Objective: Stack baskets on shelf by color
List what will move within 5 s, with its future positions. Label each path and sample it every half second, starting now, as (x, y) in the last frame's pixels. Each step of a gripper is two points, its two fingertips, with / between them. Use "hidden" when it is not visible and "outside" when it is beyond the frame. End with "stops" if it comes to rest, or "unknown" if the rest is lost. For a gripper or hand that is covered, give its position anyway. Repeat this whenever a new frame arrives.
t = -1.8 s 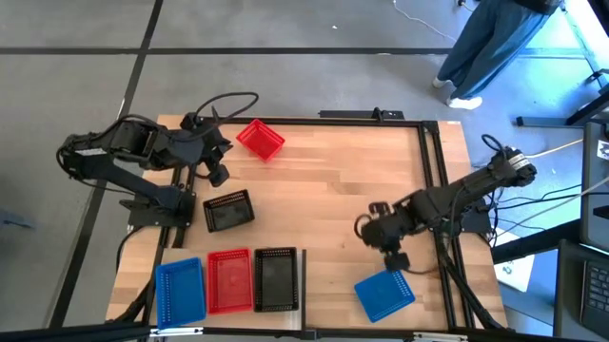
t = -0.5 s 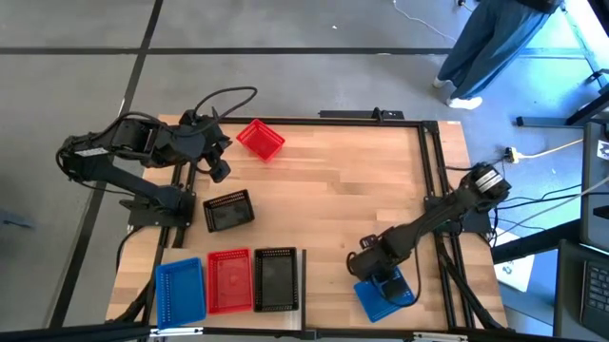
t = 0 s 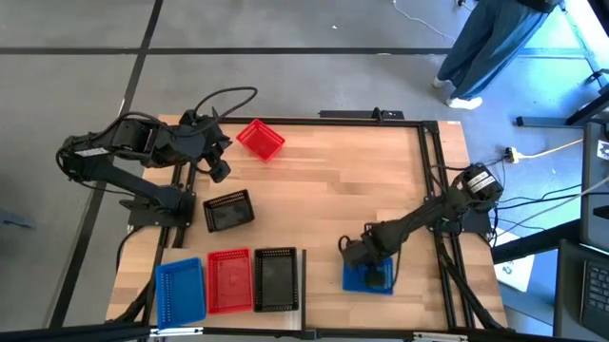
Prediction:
blue plastic basket: (368, 275) (337, 219) (315, 174) (308, 169) (305, 174) (301, 179) stops
robot's left gripper: (231, 138)/(233, 141) (231, 138)/(233, 141) (232, 140)/(233, 143) (232, 140)/(233, 143) (233, 145)/(235, 148) (235, 146)/(237, 149) (263, 173)/(263, 176) (284, 188)/(284, 190) (296, 193)/(295, 195) (307, 195)/(306, 197) (309, 195)/(308, 197)
robot's right gripper: (370, 259)/(370, 259) (346, 209)/(346, 209) (322, 167)/(322, 167) (322, 178)/(322, 178) (314, 177)/(316, 176) (315, 160)/(318, 159) (333, 139)/(334, 137) (353, 143)/(354, 140) (385, 138)/(385, 134) (392, 138)/(393, 134) (392, 137)/(393, 134)

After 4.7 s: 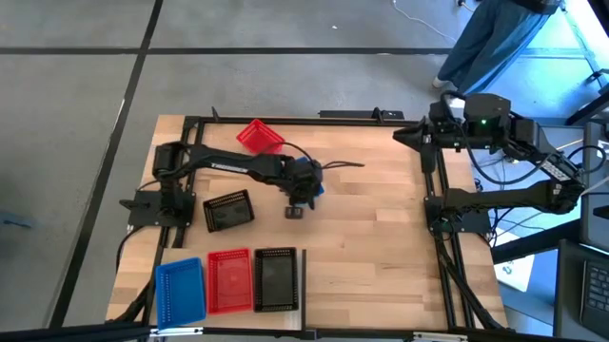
blue plastic basket: (301, 180) (301, 177) (301, 174) (301, 173) (298, 173) (283, 174) (268, 174) (239, 195) (203, 238) (180, 268) (179, 272)
robot's left gripper: (307, 196)/(307, 198) (309, 195)/(308, 197) (305, 191)/(305, 194) (303, 192)/(302, 195) (295, 193)/(295, 195) (292, 195)/(292, 195) (284, 191)/(284, 191) (243, 217)/(243, 217) (198, 259)/(198, 259) (170, 289)/(170, 289) (169, 298)/(169, 298)

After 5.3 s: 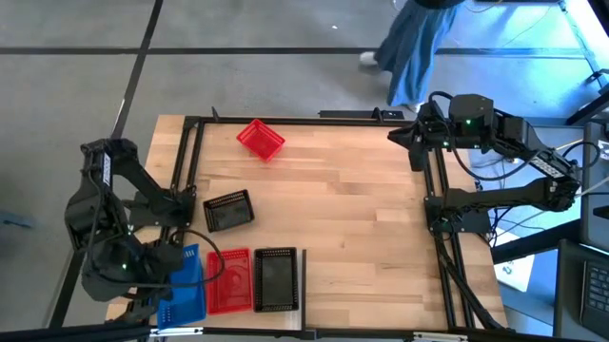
robot's left gripper: (171, 300)/(171, 300) (170, 296)/(170, 296) (171, 293)/(171, 293) (171, 292)/(171, 292) (172, 292)/(172, 292) (169, 292)/(170, 297) (187, 290)/(187, 295) (221, 208)/(223, 212) (217, 163)/(221, 165) (215, 154)/(218, 155) (242, 151)/(245, 153)
robot's right gripper: (386, 138)/(388, 135) (385, 138)/(386, 135) (385, 138)/(386, 135) (385, 138)/(386, 135) (384, 136)/(385, 133) (384, 136)/(385, 133) (384, 136)/(385, 133) (370, 137)/(371, 134) (333, 148)/(333, 144) (308, 142)/(308, 138) (306, 148)/(305, 144)

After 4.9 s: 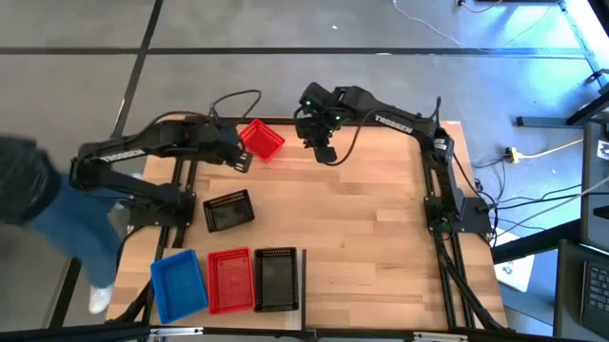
red plastic basket: (261, 140) (261, 140) (261, 140) (261, 140) (261, 140) (262, 140) (263, 141) (261, 153) (256, 185) (242, 219) (227, 254)
robot's left gripper: (235, 152)/(238, 153) (252, 151)/(255, 152) (272, 158)/(274, 160) (271, 157)/(273, 159) (269, 155)/(272, 157) (269, 159)/(271, 161) (270, 158)/(270, 159) (256, 169)/(256, 169) (249, 200)/(249, 200) (214, 251)/(214, 251) (200, 281)/(200, 281)
robot's right gripper: (305, 148)/(304, 145) (316, 142)/(315, 139) (321, 143)/(321, 139) (321, 142)/(321, 138) (321, 142)/(321, 138) (321, 142)/(321, 138) (323, 142)/(322, 139) (333, 135)/(333, 131) (338, 137)/(337, 133) (336, 136)/(336, 133) (332, 135)/(332, 131)

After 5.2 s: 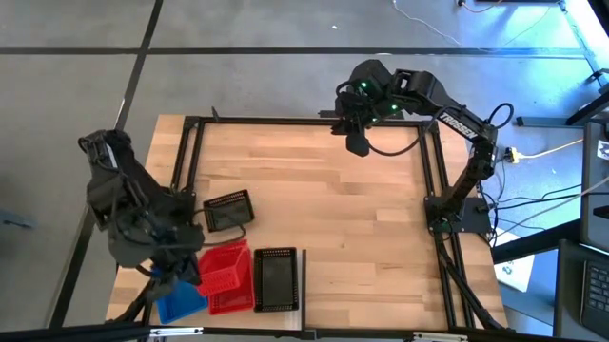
red plastic basket: (222, 268) (222, 268) (224, 271) (226, 275) (228, 279) stops
robot's left gripper: (201, 284)/(201, 284) (202, 284)/(202, 284) (202, 284)/(202, 287) (200, 289)/(199, 291) (216, 258)/(216, 261) (220, 190)/(222, 191) (224, 182)/(227, 182) (233, 187)/(235, 188) (232, 191)/(233, 193) stops
robot's right gripper: (332, 134)/(332, 130) (330, 133)/(330, 129) (329, 132)/(329, 129) (329, 132)/(329, 129) (327, 139)/(326, 136) (328, 143)/(327, 139) (336, 153)/(335, 149) (337, 159)/(335, 156) stops

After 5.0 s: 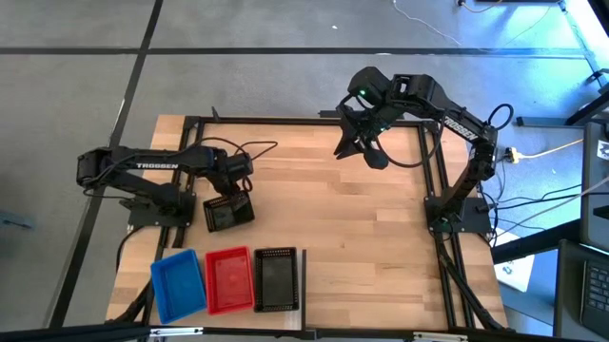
black plastic basket: (228, 210) (224, 211) (228, 210) (230, 210) (230, 210) (230, 210) (242, 186) (256, 157) (270, 127) (274, 127) (277, 127)
robot's left gripper: (233, 192)/(234, 193) (232, 194)/(234, 195) (236, 195)/(237, 197) (240, 193)/(241, 195) (240, 191)/(240, 193) (241, 194)/(241, 196) (241, 198)/(241, 199) (252, 167)/(252, 167) (260, 110)/(260, 110) (265, 108)/(265, 108) (267, 110)/(267, 110)
robot's right gripper: (337, 159)/(335, 156) (337, 159)/(335, 156) (337, 160)/(335, 156) (337, 160)/(335, 156) (338, 160)/(335, 156) (338, 160)/(336, 156) (338, 160)/(336, 157) (338, 152)/(337, 148) (321, 136)/(320, 131) (298, 127)/(298, 122) (296, 122)/(296, 118)

